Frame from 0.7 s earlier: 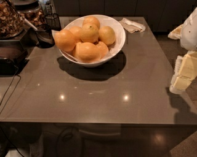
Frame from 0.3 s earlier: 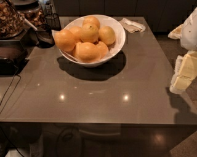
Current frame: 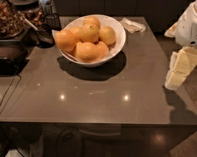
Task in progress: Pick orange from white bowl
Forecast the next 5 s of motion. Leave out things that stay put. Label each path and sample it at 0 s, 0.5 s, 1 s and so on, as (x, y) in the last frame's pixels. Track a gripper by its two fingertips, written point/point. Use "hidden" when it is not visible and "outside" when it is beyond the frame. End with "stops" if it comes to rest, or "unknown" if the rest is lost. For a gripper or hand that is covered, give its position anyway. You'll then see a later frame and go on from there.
robot gripper: (170, 87)/(166, 34) (153, 72)/(151, 25) (142, 63)/(142, 20) (131, 53)/(135, 15) (118, 38)/(124, 8) (112, 35)/(120, 7) (101, 35)/(111, 10) (92, 36)/(103, 13) (87, 37)/(99, 17) (83, 35)/(97, 19) (81, 35)/(96, 21)

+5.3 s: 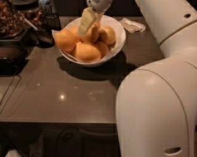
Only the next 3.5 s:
yellowish orange: (90, 33) (90, 33) (90, 33) (90, 33) (89, 33) (93, 30) (98, 26) (100, 24)
robot gripper: (81, 35)/(97, 22) (81, 37)/(97, 27) (82, 39)/(97, 29) (83, 40)/(96, 29) (83, 40)/(96, 29) (87, 37)/(100, 26) (92, 35)/(103, 23) (95, 33)/(106, 20)

